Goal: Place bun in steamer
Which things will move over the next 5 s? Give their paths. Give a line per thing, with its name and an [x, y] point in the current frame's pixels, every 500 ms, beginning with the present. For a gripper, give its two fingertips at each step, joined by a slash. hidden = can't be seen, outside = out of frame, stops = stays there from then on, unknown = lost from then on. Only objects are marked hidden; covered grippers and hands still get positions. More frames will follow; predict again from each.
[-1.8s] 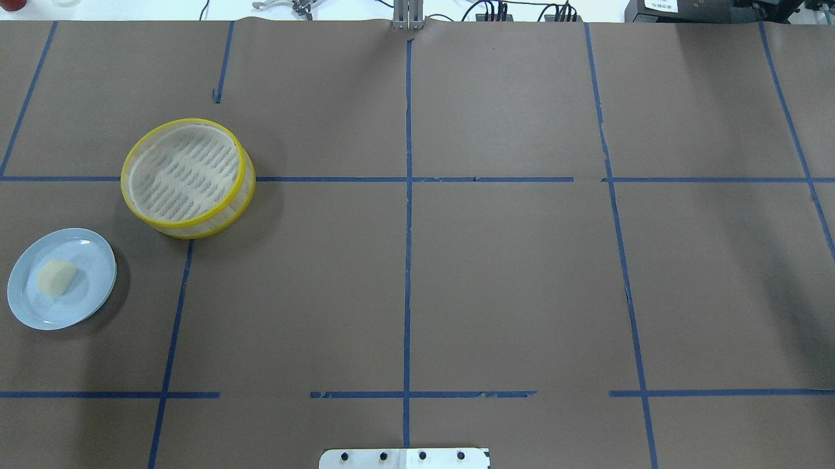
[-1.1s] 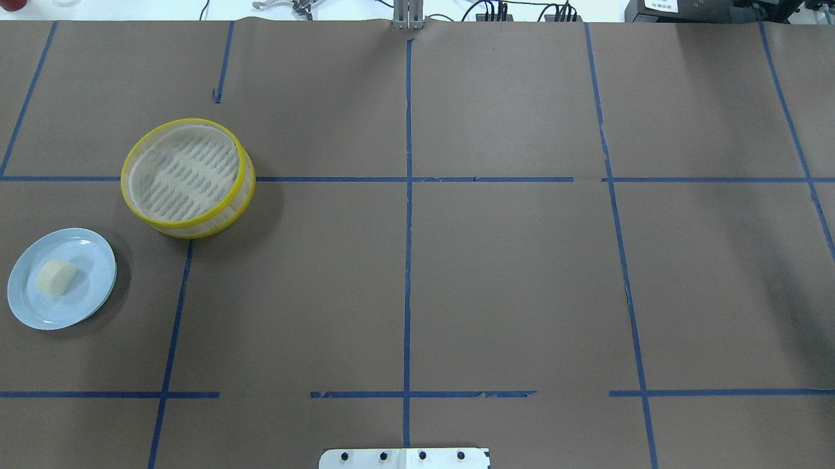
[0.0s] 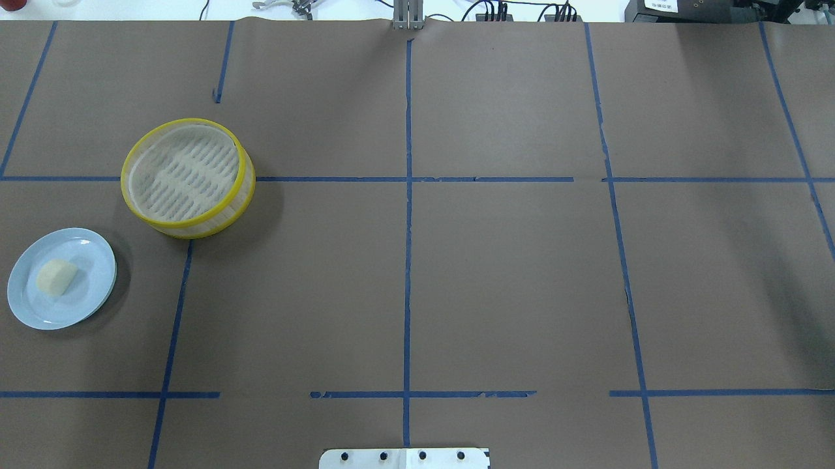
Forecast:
white bun: [56, 278] [56, 278] [56, 278] [56, 278] [56, 278] [56, 278] [57, 278] [59, 274] [58, 270] [69, 197] [115, 176]
black robot gripper: outside [29, 257]/[0, 257] [52, 267]/[14, 267] [72, 276]/[28, 277] [75, 278]/[33, 279] [72, 279]/[39, 279] [67, 280]/[46, 275] [66, 278]/[49, 270] [65, 273]/[49, 267] [75, 198]/[58, 193] [124, 175]/[105, 170]

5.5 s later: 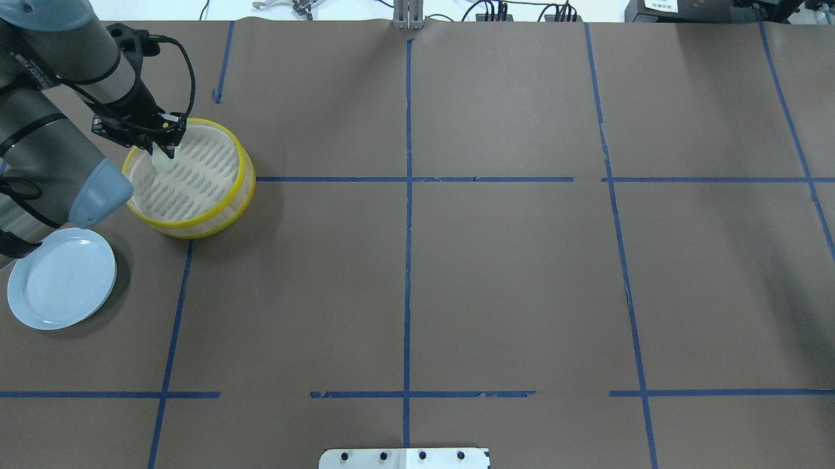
white bun: [160, 158] [176, 171] [184, 180] stops
black robot gripper: [171, 155]/[150, 151] [184, 170]/[164, 166] [193, 181]/[170, 176] [206, 179]/[161, 178] [187, 141]/[129, 141] [116, 79]/[48, 77] outside outside outside outside outside

